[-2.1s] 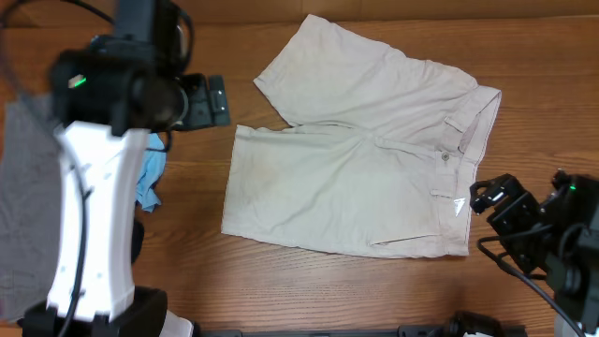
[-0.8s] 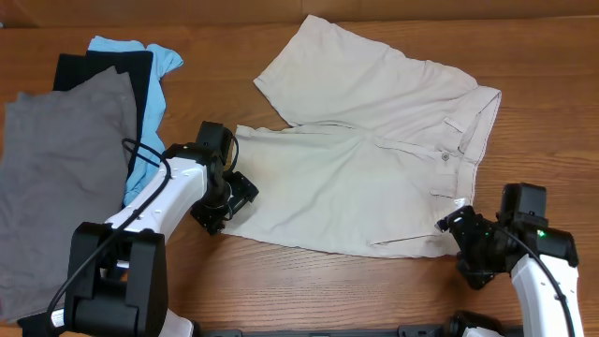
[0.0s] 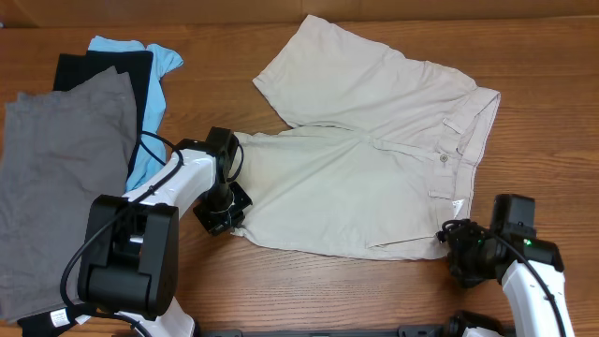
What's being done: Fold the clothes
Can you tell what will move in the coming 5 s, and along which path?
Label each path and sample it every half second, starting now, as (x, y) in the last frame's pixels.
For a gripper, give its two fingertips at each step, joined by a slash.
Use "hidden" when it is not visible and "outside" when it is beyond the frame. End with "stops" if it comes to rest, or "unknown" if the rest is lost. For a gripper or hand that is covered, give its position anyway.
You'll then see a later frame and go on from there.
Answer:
beige shorts: (367, 152) (367, 152) (367, 148) (376, 134) (367, 145) (369, 138) (370, 138) (370, 136) (372, 136) (367, 139) (359, 143)
robot's left gripper: (235, 230)/(236, 230) (235, 230)/(236, 230) (239, 220)/(239, 220) (225, 155)/(226, 155) (203, 133)/(204, 133) (243, 93)/(243, 93) (281, 58)/(284, 58) (266, 53)/(309, 49) (261, 64)/(299, 73) (287, 99)/(297, 105) (273, 122)/(273, 122)
robot's right gripper: (437, 237)/(450, 265) (439, 243)/(443, 253) (437, 241)/(438, 241) (449, 234)/(450, 235) (455, 252)/(455, 253) (470, 220)/(471, 221) (478, 176)/(478, 177) (480, 128)/(505, 165) (472, 166)/(500, 199) (455, 174)/(481, 205) (453, 173)/(481, 205)

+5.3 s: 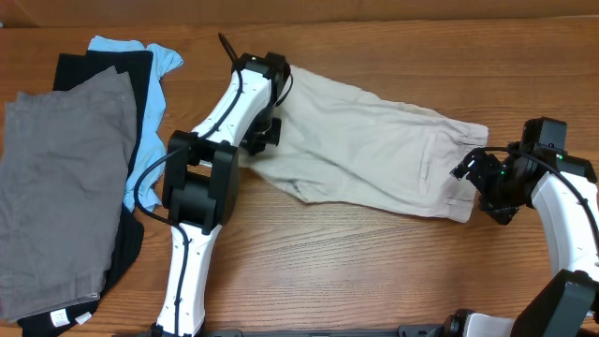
beige shorts: (354, 146) (346, 149) (343, 150) (343, 150) (343, 150) (347, 150) (351, 150) (349, 150) (334, 149) (319, 148) (316, 143)
robot's left gripper: (251, 153)/(251, 153) (239, 158)/(255, 161) (256, 113)/(256, 113) (257, 126)/(257, 126) (255, 134)/(255, 134) (255, 134)/(255, 134) (254, 134)/(254, 134) (263, 141)/(263, 141) (271, 143)/(271, 143) stops
robot's right gripper: (452, 173)/(481, 205) (449, 172)/(479, 204) (444, 172)/(476, 201) (444, 170)/(476, 198) (451, 166)/(485, 193) (444, 168)/(475, 191) (444, 174)/(446, 175) (485, 176)/(486, 177) (450, 137)/(451, 138) (336, 118)/(337, 118) (286, 115)/(299, 120)

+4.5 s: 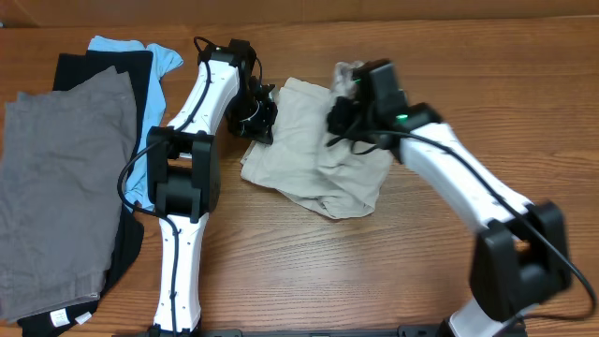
beige shorts: (318, 148) (316, 143) (313, 143) (313, 143) (321, 144) (362, 145) (410, 150) (428, 152) (431, 146) (451, 111) (474, 72)
robot's left gripper: (271, 141)/(271, 141) (272, 141)/(273, 141) (204, 97)/(232, 91) (189, 78)/(216, 71) (199, 77)/(227, 71) (204, 77)/(231, 72) (225, 72)/(253, 70) (222, 73)/(251, 71) (221, 73)/(250, 71) (221, 71)/(249, 70) (222, 65)/(249, 64)
robot's right gripper: (331, 119)/(332, 119) (282, 114)/(301, 121) (303, 121)/(333, 135) (331, 167)/(331, 167) (357, 178)/(357, 178) (415, 150)/(423, 156) (470, 120)/(485, 134) (394, 165)/(413, 176) (396, 186)/(411, 200) (459, 134)/(468, 150) (490, 103)/(504, 117)

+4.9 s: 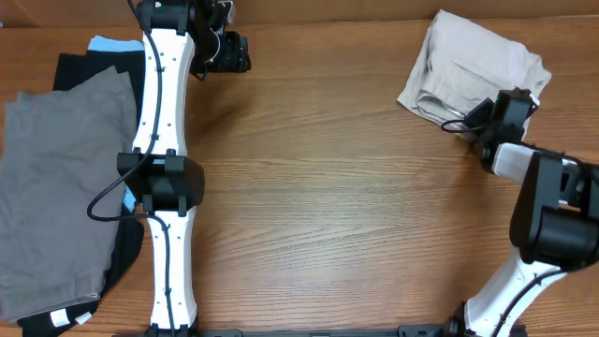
beige shorts: (473, 73) (479, 67) (483, 64) stops
robot's left gripper: (222, 67)/(249, 65) (223, 60)/(252, 58) (238, 58)/(269, 58) (234, 58)/(274, 58) stops
robot's right gripper: (483, 107)/(497, 121) (503, 85)/(519, 100) (501, 71)/(530, 94) (534, 37)/(573, 68) (525, 60)/(571, 93) (522, 71)/(574, 101) (486, 92)/(542, 103) (454, 163)/(506, 163) (440, 182)/(487, 182) (435, 189)/(480, 189) (435, 188)/(481, 189)

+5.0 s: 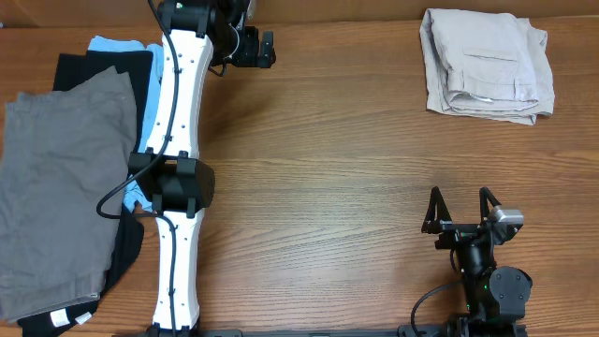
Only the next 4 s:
robot's left gripper: (234, 58)/(274, 58) (234, 59)/(274, 58) (255, 20)/(310, 36) (178, 105)/(233, 112) (158, 181)/(211, 183) (162, 196)/(213, 198) stops

